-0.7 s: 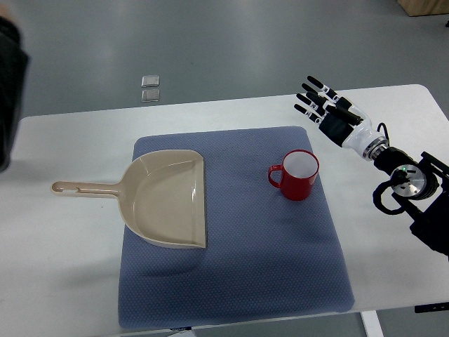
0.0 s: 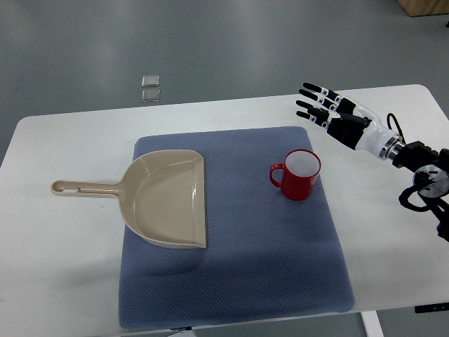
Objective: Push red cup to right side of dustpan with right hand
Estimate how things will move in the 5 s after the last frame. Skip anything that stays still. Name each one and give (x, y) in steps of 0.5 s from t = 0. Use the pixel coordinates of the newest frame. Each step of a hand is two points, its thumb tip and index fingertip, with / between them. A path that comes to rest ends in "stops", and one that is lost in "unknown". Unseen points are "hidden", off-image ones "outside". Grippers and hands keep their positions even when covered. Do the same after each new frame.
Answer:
red cup: (298, 175) (298, 175) (298, 175) (298, 175) (298, 175) (295, 176) (278, 181) (260, 187) (243, 194) (227, 201) (226, 203)
right robot hand: (309, 111)/(304, 85) (312, 135)/(305, 103) (315, 159)/(305, 121) (313, 179)/(304, 139) (300, 185)/(294, 144) (286, 188)/(282, 147) (268, 190)/(265, 149) (248, 196)/(246, 155) (232, 201)/(229, 159) (215, 206)/(212, 163) (235, 186)/(230, 144)

